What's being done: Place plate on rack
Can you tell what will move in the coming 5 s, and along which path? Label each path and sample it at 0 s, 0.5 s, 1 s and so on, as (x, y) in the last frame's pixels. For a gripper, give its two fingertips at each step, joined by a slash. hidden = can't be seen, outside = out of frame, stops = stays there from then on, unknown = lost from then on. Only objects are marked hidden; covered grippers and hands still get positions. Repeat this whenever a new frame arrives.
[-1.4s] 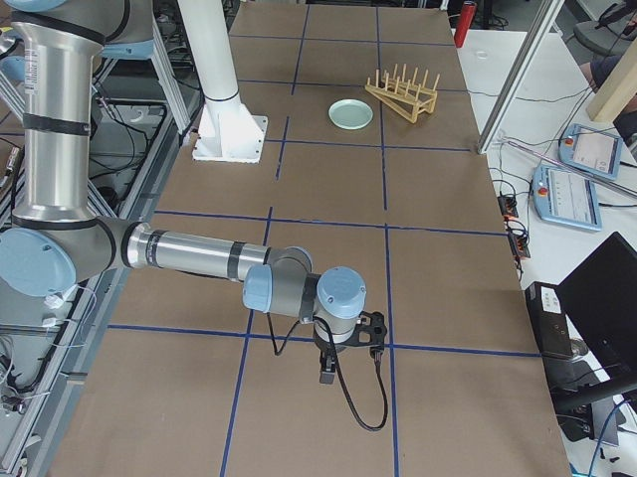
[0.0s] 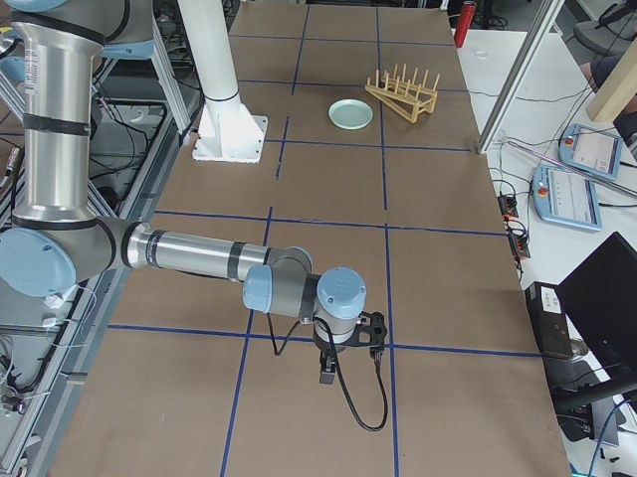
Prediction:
pale green plate: (350, 114) (350, 114) (350, 114) (350, 114) (350, 114) (353, 114) (357, 114) (362, 111) (377, 93) (395, 74) (417, 51)
right gripper: outside outside outside (367, 106)/(360, 96) (365, 123)/(359, 113) (367, 125)/(362, 118) (368, 125)/(364, 120) (372, 121)/(369, 118) (389, 93)/(386, 90) (407, 63)/(404, 60) (425, 30)/(422, 28)

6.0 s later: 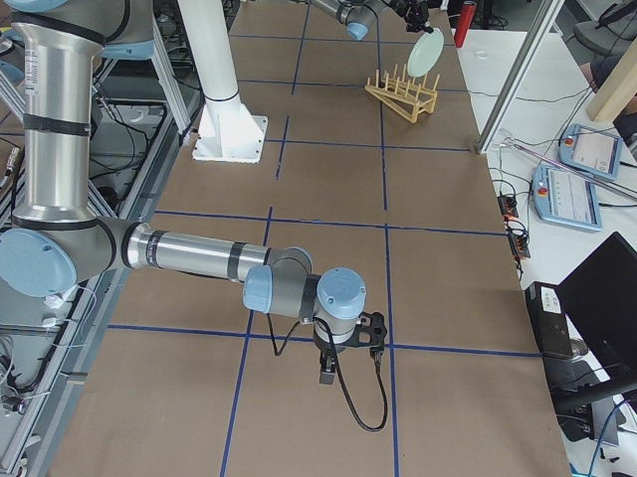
pale green plate: (425, 53) (427, 55) (425, 61) (424, 66) (422, 72) (423, 75) stops
right gripper: (432, 32)/(429, 30) (434, 35)/(431, 33) (432, 41)/(429, 39) (431, 47)/(428, 45) (429, 54)/(426, 52) (430, 53)/(424, 56) (431, 51)/(422, 59) (417, 39)/(408, 42) (396, 24)/(389, 18) outside outside

